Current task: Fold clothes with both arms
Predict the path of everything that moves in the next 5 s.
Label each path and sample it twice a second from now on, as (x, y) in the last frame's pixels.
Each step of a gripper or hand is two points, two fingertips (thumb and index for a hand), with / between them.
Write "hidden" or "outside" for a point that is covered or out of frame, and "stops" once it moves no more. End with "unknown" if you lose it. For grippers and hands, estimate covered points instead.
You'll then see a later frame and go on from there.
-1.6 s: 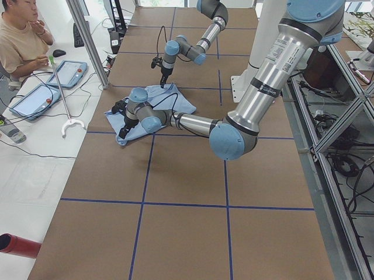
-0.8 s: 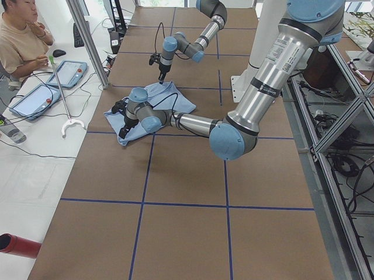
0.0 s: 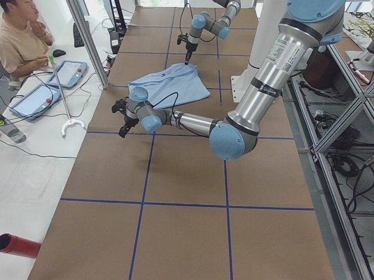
light blue shirt: (171, 87) (176, 86) (182, 85) (184, 84) (184, 84) (184, 84) (184, 84) (184, 84) (185, 84) (187, 82) (188, 81)
robot's left gripper: (123, 137)/(133, 127) (123, 137)/(133, 127) (124, 137)/(133, 127) (125, 135)/(134, 125) (133, 132)/(141, 120) stops
robot's right gripper: (186, 65)/(186, 65) (204, 68)/(204, 67) (209, 69)/(210, 69) (211, 71)/(211, 65) (216, 72)/(215, 65) (218, 73)/(216, 68) (217, 72)/(216, 70) (216, 71)/(216, 70) (215, 66)/(215, 66) (221, 66)/(221, 65) (217, 68)/(216, 63)

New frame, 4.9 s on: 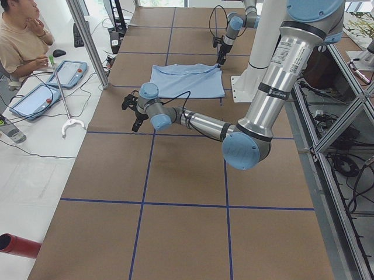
robot's left gripper: (136, 131)/(143, 119) (136, 131)/(144, 119) (136, 131)/(144, 119) (136, 131)/(144, 119) (136, 131)/(144, 119) (136, 131)/(144, 119) (136, 131)/(144, 119) (137, 130)/(144, 118) (157, 122)/(162, 109) (197, 106)/(197, 92) (218, 98)/(215, 85)
robot's right gripper: (219, 68)/(218, 64) (210, 71)/(207, 64) (207, 71)/(205, 68) (208, 72)/(207, 69) (208, 71)/(208, 70) (209, 66)/(209, 66) (211, 61)/(211, 61) (209, 65)/(208, 60) (206, 63)/(206, 58) (205, 59)/(206, 57) (204, 59)/(205, 56)

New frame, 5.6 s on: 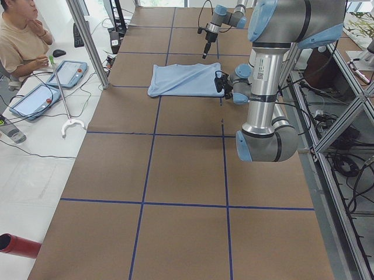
hand on the left: (46, 57)/(49, 60) (46, 57)/(49, 60) (46, 56)/(48, 60) (45, 55)/(48, 58) (18, 30)/(22, 26) (10, 25)/(16, 21) (6, 23)/(11, 18) stops
hand on the right: (30, 23)/(35, 19) (30, 22)/(34, 19) (29, 22)/(33, 19) (30, 23)/(34, 19) (35, 37)/(33, 40) (40, 41)/(40, 47) (43, 44)/(46, 49) stops
robot's left gripper: (223, 97)/(220, 86) (223, 97)/(221, 87) (222, 97)/(220, 88) (223, 97)/(220, 87) (222, 97)/(220, 87) (222, 95)/(220, 88) (220, 91)/(220, 91) stops
robot's right gripper: (203, 59)/(204, 57) (203, 59)/(204, 57) (203, 59)/(204, 57) (203, 59)/(204, 57) (203, 59)/(204, 57) (203, 59)/(204, 57) (204, 61)/(208, 58) (215, 69)/(221, 66) (215, 72)/(221, 68) (210, 71)/(217, 67) (211, 71)/(218, 67)

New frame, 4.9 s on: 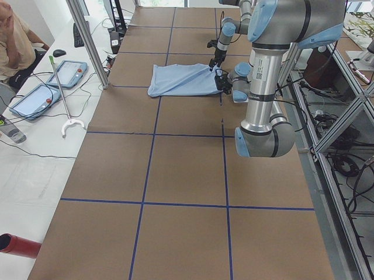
robot's left gripper: (221, 89)/(221, 89) (221, 89)/(221, 89) (221, 89)/(221, 89) (221, 89)/(221, 89) (221, 87)/(221, 87) (226, 72)/(226, 71) (226, 65)/(226, 65) (208, 69)/(208, 68) (190, 77)/(190, 77) (181, 85)/(181, 85) (174, 91)/(174, 90)
robot's right gripper: (211, 71)/(218, 67) (211, 72)/(218, 68) (212, 72)/(218, 69) (212, 73)/(215, 71) (213, 71)/(213, 71) (212, 62)/(212, 62) (213, 55)/(213, 55) (203, 59)/(203, 59) (185, 66)/(185, 66) (178, 71)/(178, 71) (177, 73)/(177, 73)

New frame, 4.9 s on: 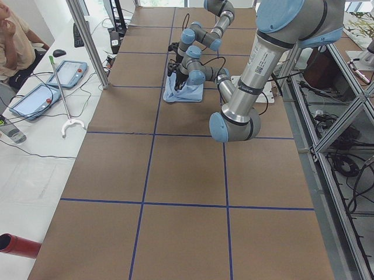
hand on the left: (4, 24)/(7, 20) (17, 33)/(21, 30) (17, 46)/(22, 46) (16, 60)/(21, 62) (16, 69)/(21, 73) (16, 74)/(21, 79) (16, 79)/(21, 84) stops
robot's left gripper: (175, 90)/(175, 90) (168, 92)/(168, 92) (167, 91)/(167, 91) (164, 94)/(166, 86) (164, 96)/(167, 85) (164, 96)/(167, 85) (164, 95)/(167, 83) (165, 94)/(167, 83) (169, 97)/(171, 86) (173, 99)/(174, 88) (169, 102)/(170, 92)
robot's right gripper: (177, 73)/(177, 73) (175, 75)/(175, 75) (171, 73)/(172, 73) (169, 72)/(174, 67) (179, 79)/(182, 71) (180, 82)/(181, 73) (172, 79)/(174, 69) (155, 69)/(157, 59) (147, 62)/(149, 53) stops

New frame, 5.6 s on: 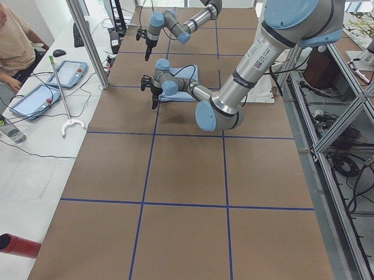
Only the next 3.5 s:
hand on the left: (16, 80)/(21, 86) (18, 76)/(23, 81) (19, 73)/(25, 78) outside outside outside outside outside
robot's left gripper: (154, 109)/(154, 99) (144, 106)/(145, 96) (141, 103)/(143, 92) (141, 104)/(143, 93) stops
robot's right gripper: (147, 61)/(149, 53) (149, 62)/(151, 54) (157, 70)/(160, 63) (163, 76)/(165, 70) (166, 77)/(167, 72) (165, 74)/(165, 74) (160, 69)/(160, 69) (158, 68)/(158, 67)

